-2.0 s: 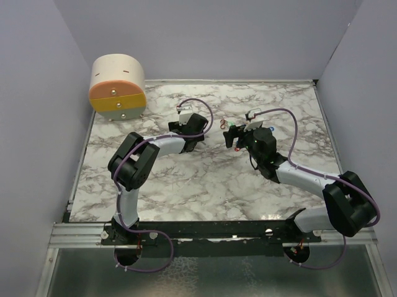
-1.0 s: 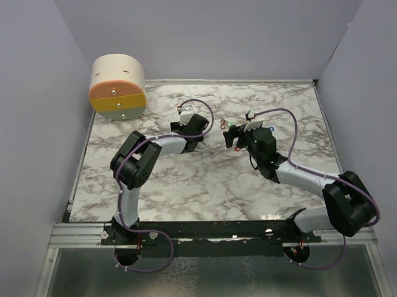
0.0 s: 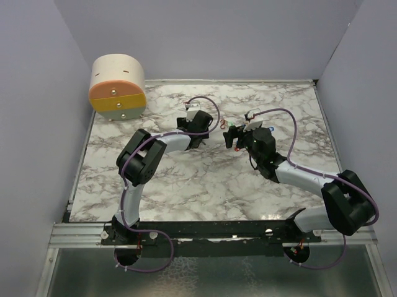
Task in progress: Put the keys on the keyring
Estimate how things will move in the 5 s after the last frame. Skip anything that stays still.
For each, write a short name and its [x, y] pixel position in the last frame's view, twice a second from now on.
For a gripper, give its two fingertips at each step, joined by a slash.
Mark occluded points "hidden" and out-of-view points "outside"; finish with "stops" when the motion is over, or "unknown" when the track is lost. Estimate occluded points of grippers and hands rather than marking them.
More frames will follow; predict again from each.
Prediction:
robot's left gripper: [184, 133]/[201, 132] [186, 136]/[203, 135] [184, 139]/[201, 138] [183, 140]/[200, 139] [179, 136]/[196, 135] [183, 136]/[194, 135] [186, 135]/[191, 135] [189, 135]/[189, 135] [182, 141]/[182, 141] [174, 139]/[175, 139] [173, 138]/[173, 138]
robot's right gripper: [224, 133]/[241, 128] [224, 133]/[241, 129] [224, 133]/[241, 129] [224, 133]/[241, 129] [224, 133]/[241, 129] [224, 133]/[241, 129] [224, 133]/[241, 129] [224, 134]/[241, 129] [213, 142]/[226, 135] [197, 146]/[209, 140] [197, 150]/[209, 144]

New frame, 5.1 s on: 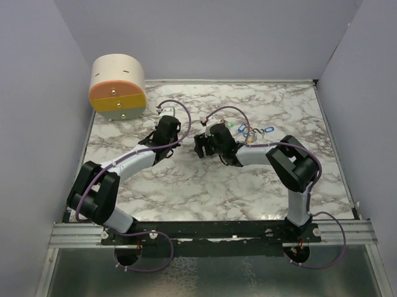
robot's left gripper: [173, 138]/[173, 138] [171, 139]/[172, 139] [169, 140]/[170, 140] [168, 140]/[169, 140] [169, 140]/[169, 140] [179, 136]/[179, 136] [183, 139]/[184, 139] stops
robot's right gripper: [195, 149]/[207, 143] [192, 145]/[203, 141] [192, 141]/[200, 139] [194, 141]/[197, 140] [198, 140]/[199, 140] [210, 136]/[211, 136] [204, 134]/[205, 134] [204, 144]/[205, 143] [203, 146]/[209, 143] [201, 147]/[207, 145] [202, 145]/[203, 144]

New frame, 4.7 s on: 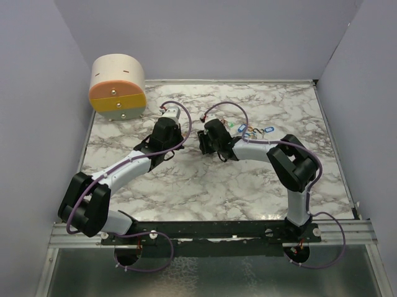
black key tag with key: hidden hidden [207, 148] hidden hidden hidden [199, 152] [199, 152] [199, 151] [200, 149] [201, 148]
robot's right gripper: [201, 147]/[207, 145] [202, 144]/[203, 144] [213, 143]/[213, 142] [201, 141]/[213, 136] [200, 148]/[211, 143] [194, 155]/[203, 150] [200, 152]/[207, 147] [200, 148]/[207, 143] [200, 148]/[206, 143] [201, 145]/[203, 143] [205, 145]/[206, 145]

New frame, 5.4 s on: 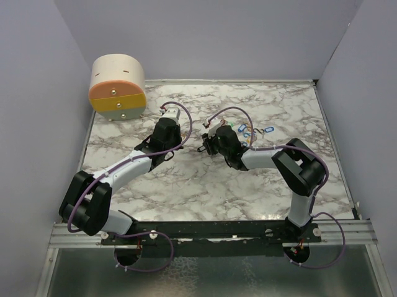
black key tag with key: [201, 148] [201, 148] [201, 148] hidden [215, 145] [207, 148] [204, 149] [204, 150] [204, 149] stops
orange S-shaped keyring clip: [182, 136] [182, 136] [182, 136] [182, 136] [183, 135] [187, 135] [195, 137] [200, 137] [203, 138] stops
robot's left gripper: [180, 138]/[181, 138] [180, 138]/[181, 138] [180, 138]/[181, 138] [180, 138]/[181, 138] [181, 137]/[182, 137] [186, 137]/[186, 137] [195, 138]/[195, 138] [199, 139]/[200, 139] [201, 142]/[201, 142] stops
robot's right gripper: [203, 144]/[208, 140] [201, 144]/[206, 141] [203, 144]/[204, 143] [209, 143]/[210, 143] [212, 140]/[212, 139] [206, 143]/[206, 142] [203, 146]/[203, 146] [203, 146]/[204, 145] [204, 145]/[204, 145] [205, 144]/[205, 144] [207, 142]/[207, 142]

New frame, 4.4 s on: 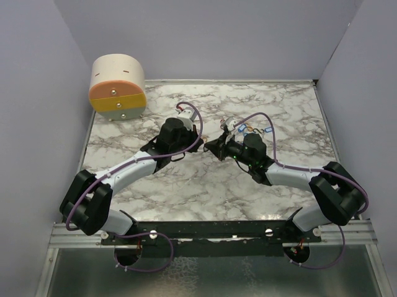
black key tag with key: [205, 148] [206, 148] [207, 147] [207, 148] [207, 148] [207, 148] [208, 147] [209, 146] [212, 145] [219, 143] hidden
orange S-shaped keyring clip: [204, 139] [205, 139] [205, 140] [205, 140] [205, 140] [205, 140] [206, 140] [207, 141] [209, 143] [215, 143] hidden
robot's left gripper: [203, 141]/[203, 141] [203, 141]/[204, 142] [204, 142]/[204, 142] [204, 142]/[205, 142] [204, 142]/[205, 142] [204, 142]/[205, 142] [204, 142]/[205, 142] [204, 142]/[205, 142] [199, 140]/[211, 143] [183, 133]/[203, 135] [179, 134]/[199, 136]
robot's right gripper: [205, 144]/[205, 144] [207, 142]/[207, 142] [206, 142]/[207, 142] [206, 143]/[206, 142] [206, 143]/[206, 143] [207, 142]/[207, 142] [208, 140]/[209, 140] [210, 139]/[210, 139] [211, 139]/[212, 138] [218, 138]/[218, 138] [220, 140]/[222, 139]

